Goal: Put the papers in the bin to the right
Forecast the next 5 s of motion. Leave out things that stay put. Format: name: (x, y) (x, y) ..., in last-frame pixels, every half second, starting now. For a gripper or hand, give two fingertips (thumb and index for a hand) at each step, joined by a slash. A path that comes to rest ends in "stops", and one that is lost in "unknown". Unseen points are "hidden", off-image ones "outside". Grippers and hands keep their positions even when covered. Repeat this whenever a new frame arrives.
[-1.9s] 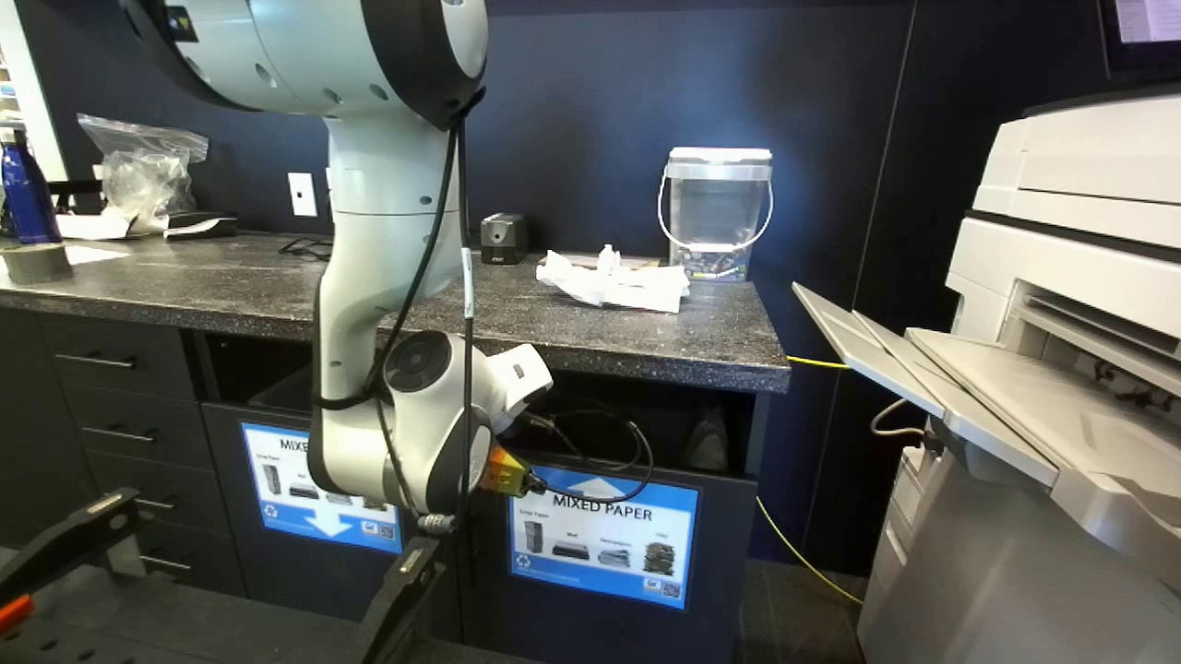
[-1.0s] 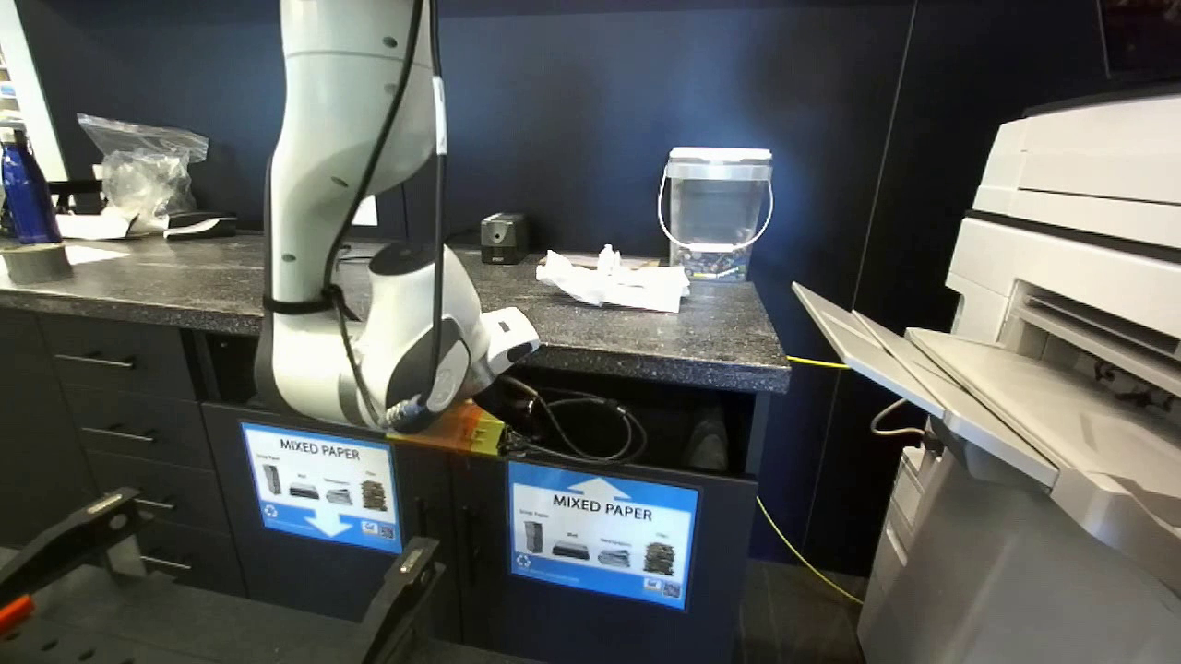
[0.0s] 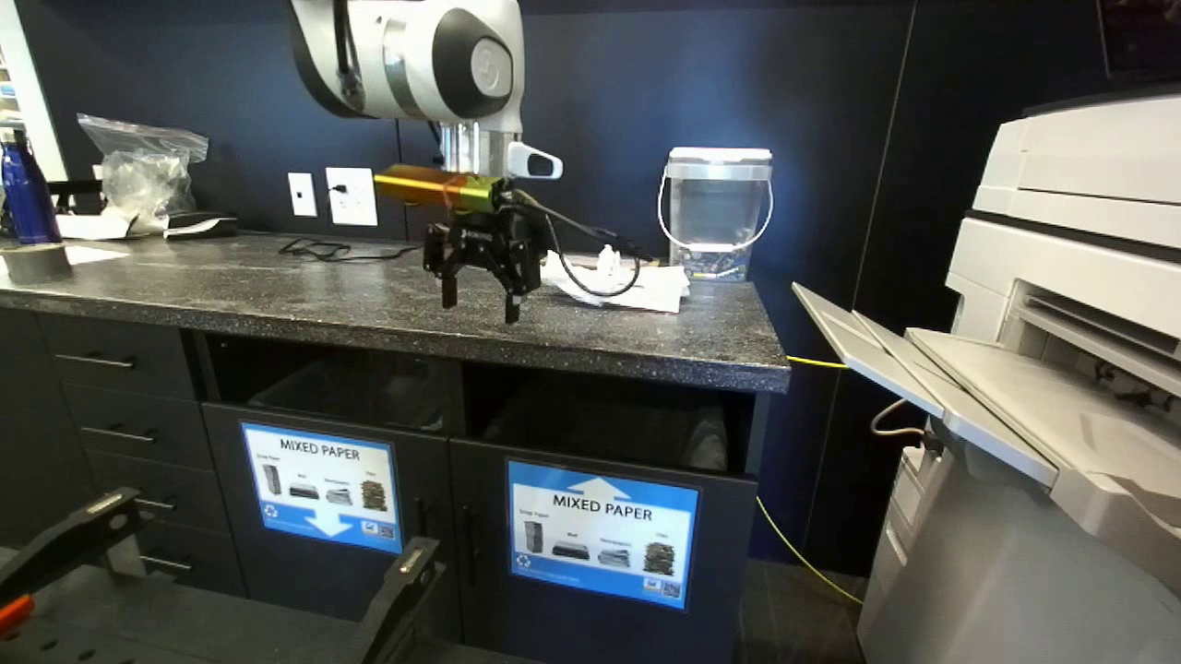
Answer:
gripper: (512, 320)/(454, 307) (537, 269)/(496, 256) (563, 261)/(543, 248) (583, 269)/(576, 254) (573, 269)/(573, 254) (557, 281)/(559, 267) (558, 293)/(561, 280) (567, 300)/(570, 287) (574, 299)/(575, 286) (577, 303)/(578, 291) (580, 305)/(579, 299)

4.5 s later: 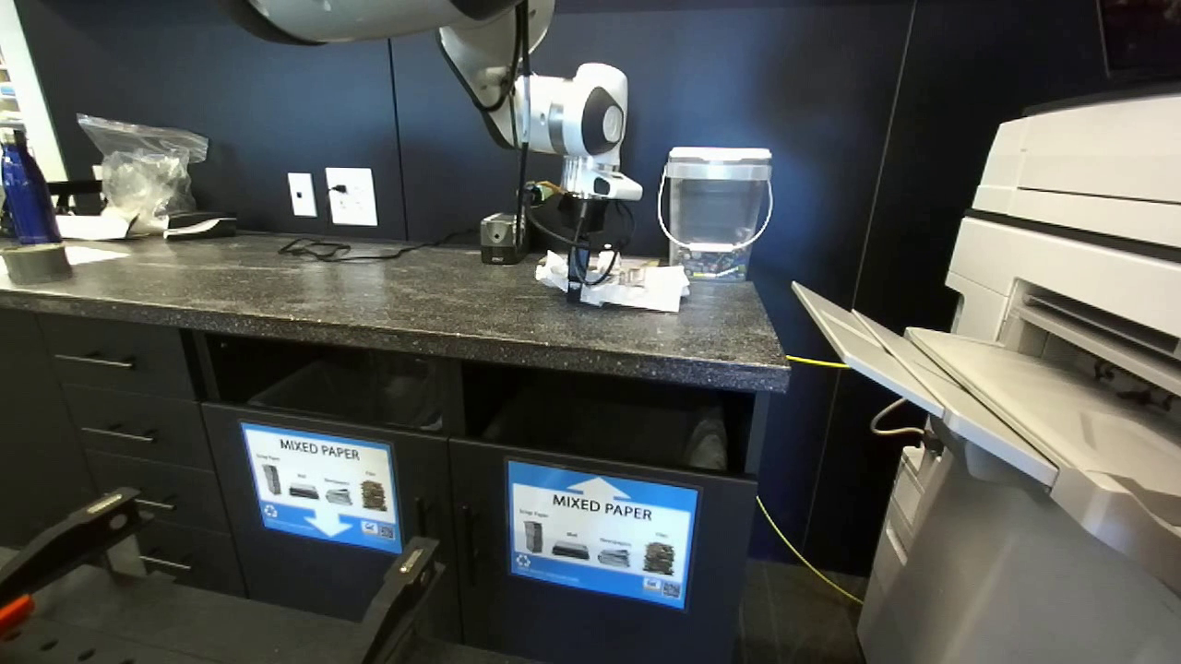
large crumpled white paper: (613, 282) (616, 280) (617, 283) (618, 285) (618, 288) (596, 290) (570, 298) (514, 319) (412, 356) (347, 396) (397, 434)
gripper: (577, 302)/(577, 290) (579, 305)/(579, 299) (583, 302)/(582, 300) (585, 303)/(582, 302) (591, 314)/(588, 314) (577, 315)/(572, 315) (557, 330)/(551, 329) (516, 345)/(507, 345) (408, 391)/(397, 390) (327, 448)/(314, 445) (343, 518)/(332, 515)

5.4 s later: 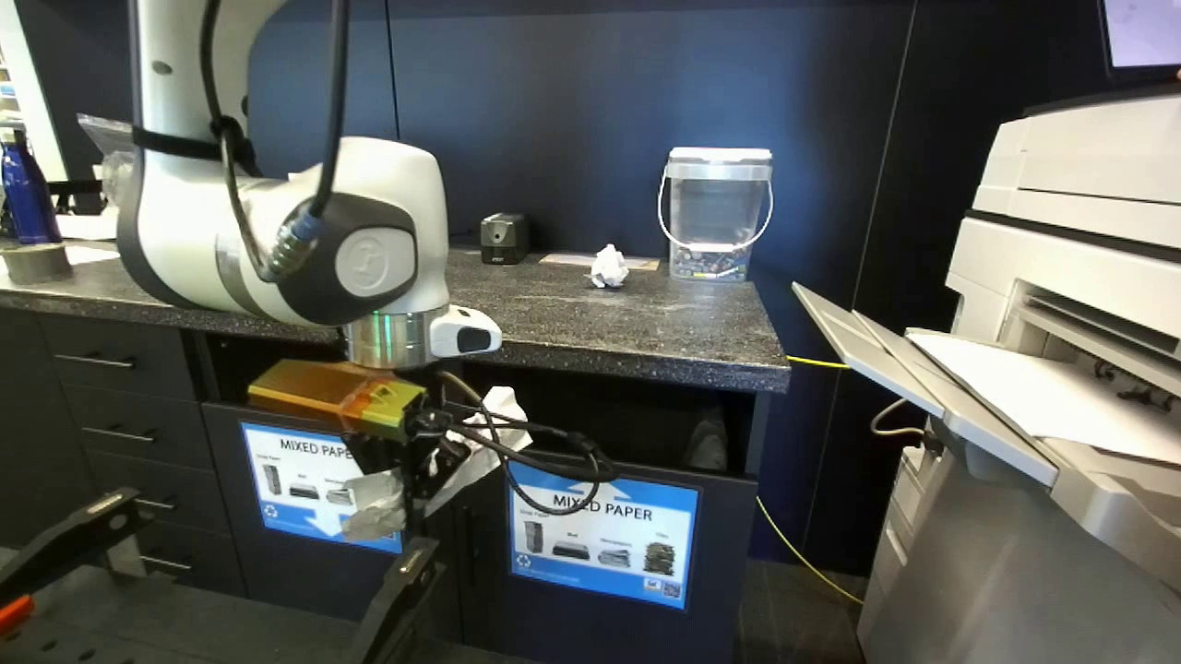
large crumpled white paper: (439, 467) (498, 456) (548, 437) (564, 427) (579, 417) (584, 413) (588, 410) (590, 410) (589, 411) (589, 417) hidden
flat white paper sheet: (1059, 393) (1059, 393) (1059, 393) (1059, 393) (1059, 393) (1059, 393) (1059, 393) (1059, 393) (1059, 393) (1058, 387) (1067, 358)
human hand: outside outside outside outside outside outside outside outside outside (995, 367)/(964, 389) (1006, 321)/(978, 339)
gripper: (414, 521)/(404, 518) (482, 510)/(474, 508) (532, 484)/(524, 482) (555, 449)/(548, 448) (565, 447)/(557, 446) (565, 438)/(558, 436) (560, 421)/(553, 419) (555, 425)/(548, 423) (560, 421)/(550, 419) (573, 426)/(536, 417) (580, 430)/(528, 419)

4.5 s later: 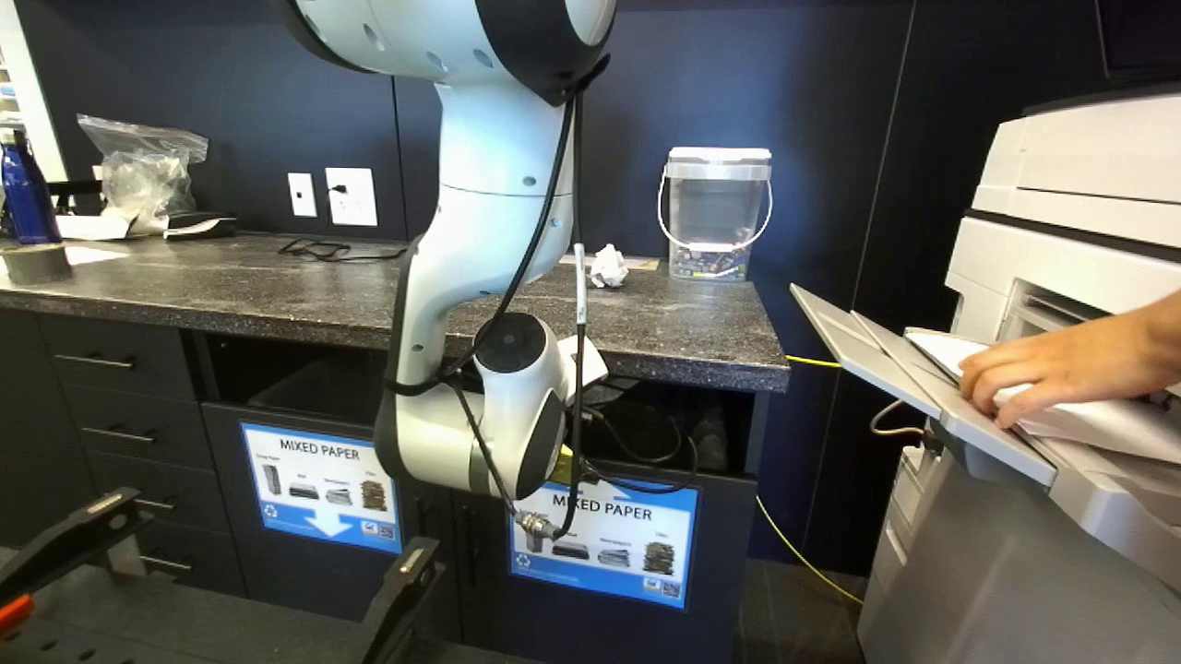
flat white paper sheet: (1057, 389) (1067, 358) hidden hidden hidden hidden hidden hidden hidden hidden hidden
human hand: (995, 371)/(963, 393) (1006, 321)/(978, 339) outside outside outside outside outside outside (1179, 85)/(1155, 77) outside outside
gripper: (572, 425)/(537, 417) (580, 430)/(528, 419) (580, 435)/(527, 426) (574, 441)/(518, 434) (564, 417)/(502, 411) (564, 332)/(501, 328) (602, 242)/(544, 241) (619, 214)/(565, 215) (624, 229)/(574, 230) (622, 246)/(574, 247) (627, 259)/(581, 260)

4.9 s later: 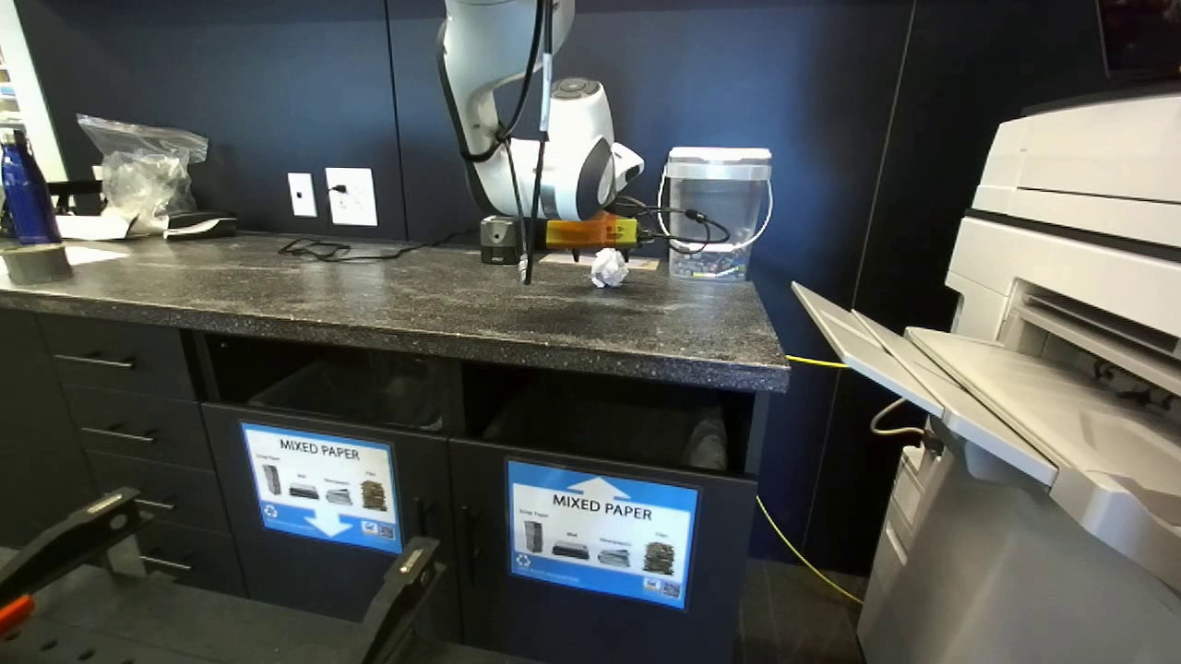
small white paper ball: (609, 267) (609, 267) (609, 269) (605, 271) (600, 272) (593, 277) (585, 283) (571, 292) (547, 305) (509, 322) (471, 352)
gripper: (626, 258)/(580, 259) (632, 268)/(587, 269) (628, 275)/(596, 276) (616, 279)/(604, 279) (609, 282)/(600, 284) (602, 286)/(592, 288) (593, 293)/(584, 295) (582, 306)/(572, 306) (555, 323)/(543, 323) (521, 335)/(508, 336) (478, 372)/(464, 371)

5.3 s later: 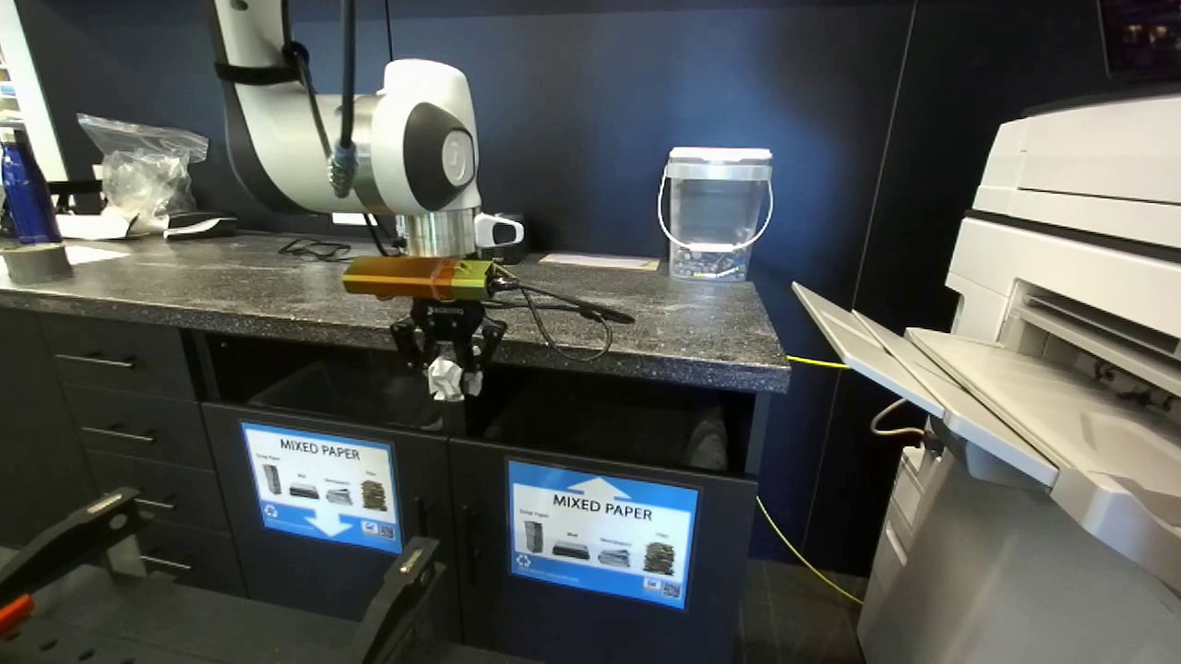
small white paper ball: (452, 378) (464, 401) (502, 415) (526, 406) hidden hidden hidden hidden hidden hidden hidden
gripper: (464, 394)/(450, 394) (476, 410)/(463, 409) (505, 427)/(493, 425) (522, 419)/(511, 415) (539, 428)/(528, 424) (551, 418)/(541, 415) (560, 424)/(543, 419) (572, 431)/(528, 417) (573, 428)/(523, 416) (562, 426)/(507, 418) (537, 421)/(474, 414)

